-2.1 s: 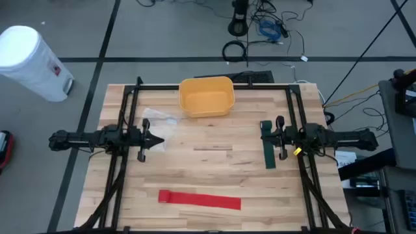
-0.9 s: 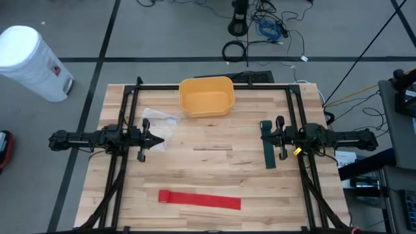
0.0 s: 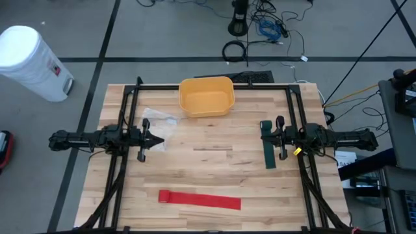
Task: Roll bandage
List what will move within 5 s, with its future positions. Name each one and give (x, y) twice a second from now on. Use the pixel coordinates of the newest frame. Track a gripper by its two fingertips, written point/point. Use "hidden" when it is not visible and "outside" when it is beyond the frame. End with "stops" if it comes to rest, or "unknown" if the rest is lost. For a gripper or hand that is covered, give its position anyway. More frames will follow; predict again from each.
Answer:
robot's right gripper: (260, 137)/(260, 137) (260, 137)/(260, 137) (260, 137)/(260, 137) (260, 137)/(260, 137) (260, 137)/(260, 137) (260, 137)/(260, 137) (262, 135)/(262, 135) (268, 125)/(268, 125) (259, 120)/(259, 120) (248, 139)/(248, 139) (249, 139)/(249, 139)

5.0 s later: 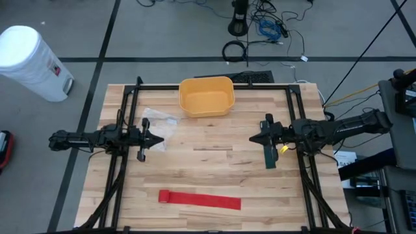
green bandage: (268, 144) (268, 144) (268, 144) (268, 144) (268, 144) (268, 144) (268, 144) (268, 144) (262, 142) (254, 139) (254, 138)
robot's left gripper: (164, 140)/(164, 141) (151, 128)/(151, 129) (170, 130)/(169, 131) (192, 138)/(192, 139) (191, 143)/(191, 144) (191, 146)/(191, 147) (192, 144)/(191, 145) (192, 144)/(191, 145) (192, 144)/(191, 145) (191, 147)/(191, 148) (191, 151)/(190, 152)
robot's right gripper: (249, 139)/(249, 139) (249, 142)/(249, 142) (246, 150)/(246, 150) (253, 134)/(253, 134) (258, 123)/(258, 123) (269, 122)/(269, 122) (279, 121)/(279, 121) (274, 124)/(274, 124) (262, 126)/(262, 126) (251, 130)/(251, 130) (258, 131)/(260, 127)

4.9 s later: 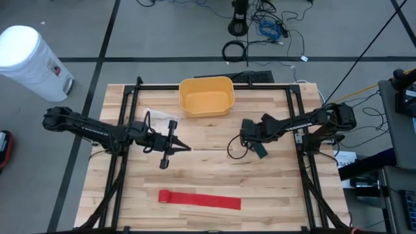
green bandage: (254, 138) (254, 138) (254, 138) (252, 138) (250, 137) (247, 135) (245, 135) (244, 134) (242, 134) stops
robot's right gripper: (255, 132)/(257, 130) (249, 128)/(250, 120) (255, 126)/(254, 119) (256, 125)/(255, 117) (250, 123)/(249, 116) (243, 125)/(242, 117) (243, 125)/(244, 118) (242, 126)/(242, 120) (243, 127)/(242, 121) (240, 125)/(240, 120) (237, 123)/(237, 119)

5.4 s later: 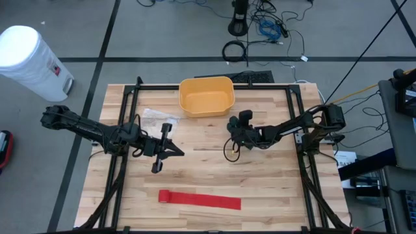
green bandage: (239, 132) (234, 137) (229, 142) (229, 148) (231, 153) (232, 154) (232, 151) (232, 154) (231, 156) stops
robot's left gripper: (184, 154)/(184, 155) (184, 155)/(184, 156) (183, 160)/(182, 161) (187, 166)/(186, 167) (203, 183)/(203, 184) (213, 178)/(212, 184) (213, 163)/(212, 163) (217, 162)/(215, 161) (219, 171)/(218, 169) (222, 169)/(219, 166) (223, 172)/(221, 167)
robot's right gripper: (236, 122)/(236, 120) (235, 126)/(235, 125) (232, 134)/(232, 132) (234, 143)/(235, 141) (236, 146)/(236, 145) (236, 147)/(237, 145) (237, 142)/(237, 140) (235, 147)/(235, 145) stops

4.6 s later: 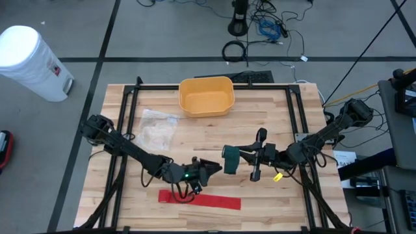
robot's left gripper: (222, 168)/(219, 164) (223, 171)/(221, 166) (225, 172)/(223, 167) (228, 174)/(226, 168) (232, 175)/(230, 169) (231, 177)/(231, 176) (232, 189)/(232, 189) (230, 165)/(230, 165) (233, 143)/(233, 143) (228, 142)/(231, 143) (229, 134)/(231, 134)
robot's right gripper: (234, 150)/(234, 148) (234, 149)/(235, 147) (234, 149)/(235, 147) (234, 149)/(234, 148) (234, 150)/(234, 148) (234, 150)/(234, 148) (233, 150)/(233, 148) (232, 157)/(232, 155) (232, 160)/(232, 158) (232, 161)/(232, 159) (232, 163)/(232, 161)

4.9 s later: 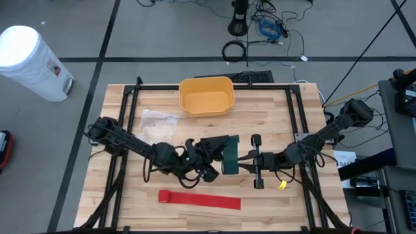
green bandage: (230, 156) (230, 155) (229, 164) (231, 166) (238, 164) (243, 162) (245, 162) (241, 167) (238, 170) (234, 170) (231, 170)
robot's left gripper: (229, 137)/(232, 137) (229, 136)/(232, 136) (226, 136)/(231, 139) (211, 151)/(218, 159) (209, 186)/(214, 199) (211, 202)/(213, 216) (188, 205)/(190, 218) (190, 184)/(191, 196) (208, 165)/(207, 178) (211, 163)/(211, 176) (214, 161)/(215, 174)
robot's right gripper: (232, 163)/(232, 161) (232, 163)/(232, 161) (233, 163)/(232, 161) (233, 163)/(232, 161) (244, 160)/(244, 158) (249, 157)/(248, 155) (249, 158)/(248, 155) (244, 163)/(244, 161) (240, 168)/(240, 166) (236, 171)/(235, 169) (232, 166)/(232, 164)

